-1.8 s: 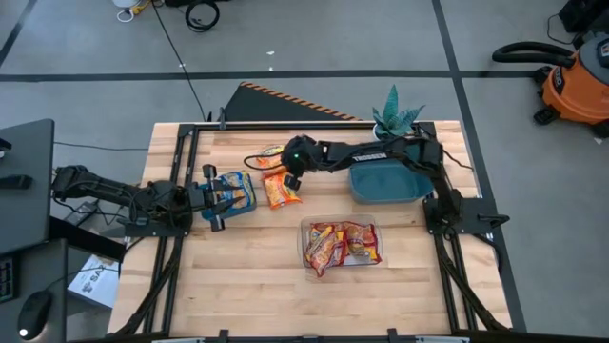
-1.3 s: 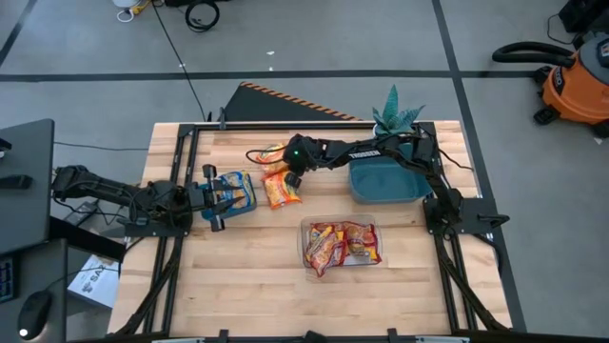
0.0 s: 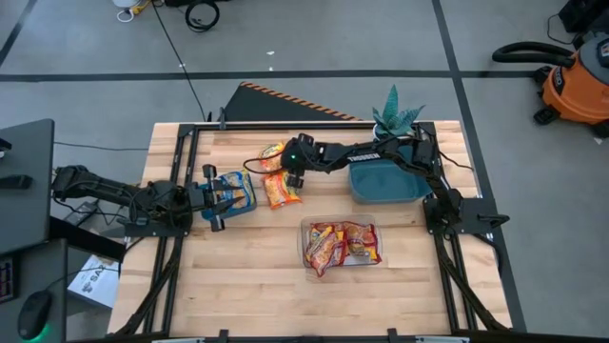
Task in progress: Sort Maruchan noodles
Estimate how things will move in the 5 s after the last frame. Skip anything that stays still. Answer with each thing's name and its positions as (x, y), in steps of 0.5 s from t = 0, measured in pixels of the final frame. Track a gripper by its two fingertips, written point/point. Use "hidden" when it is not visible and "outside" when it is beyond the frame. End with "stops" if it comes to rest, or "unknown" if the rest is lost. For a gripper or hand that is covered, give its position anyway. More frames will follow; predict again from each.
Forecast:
orange noodle packet: (281, 189) (281, 189) (281, 189) (281, 189) (281, 189) (280, 188) (279, 188) (284, 183) (302, 173) (332, 172) (362, 171)
robot's right gripper: (288, 166)/(290, 159) (287, 173)/(289, 166) (281, 178)/(283, 171) (302, 203)/(302, 195) (304, 207)/(305, 200) (299, 205)/(301, 198) (298, 202)/(299, 200) (300, 191)/(300, 190) (312, 161)/(312, 161) (347, 145)/(347, 145) (381, 144)/(381, 144)

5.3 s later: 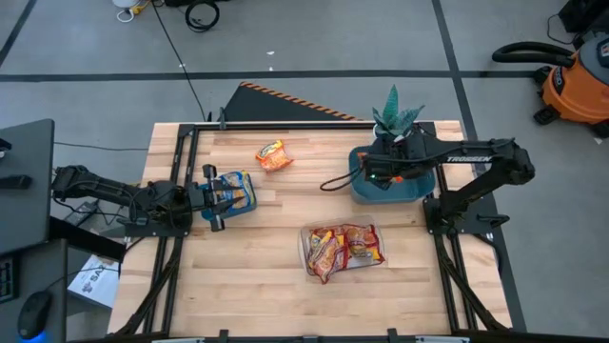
orange noodle packet: (380, 171) (374, 179) (382, 184) stops
robot's right gripper: (391, 155)/(392, 155) (378, 168)/(379, 165) (362, 163)/(366, 157) (309, 172)/(312, 163) (276, 179)/(277, 168) (267, 176)/(269, 165) (272, 178)/(271, 167) (272, 182)/(269, 173) (272, 177)/(269, 169) (272, 166)/(272, 165) (275, 155)/(275, 155)

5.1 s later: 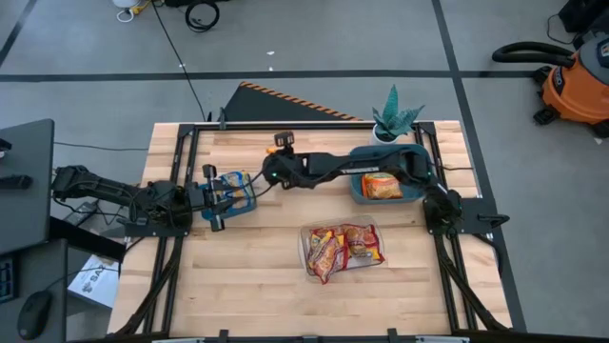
orange noodle packet: (283, 155) (320, 149) (357, 155) (375, 163) (396, 168) (393, 167) (379, 175) (374, 178) stops
robot's right gripper: (279, 152)/(279, 152) (318, 138)/(318, 138) (356, 146)/(356, 145) (393, 152)/(393, 152) (405, 154)/(405, 154) (402, 160)/(402, 160) (370, 177)/(372, 175) (363, 177)/(366, 171) (366, 176)/(369, 170) (372, 174)/(374, 169) (375, 175)/(377, 170)

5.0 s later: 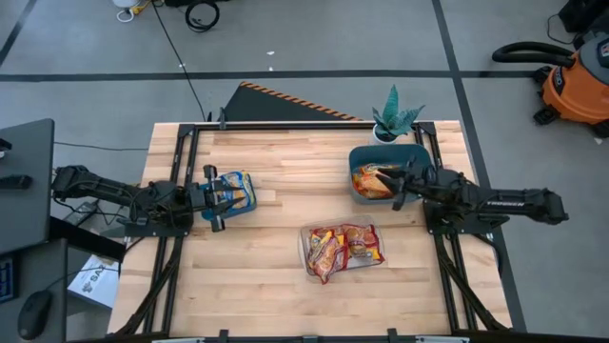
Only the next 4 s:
robot's left gripper: (244, 188)/(245, 197) (244, 188)/(245, 197) (244, 188)/(245, 197) (245, 198)/(245, 206) (234, 212)/(232, 220) (231, 224)/(228, 232) stops

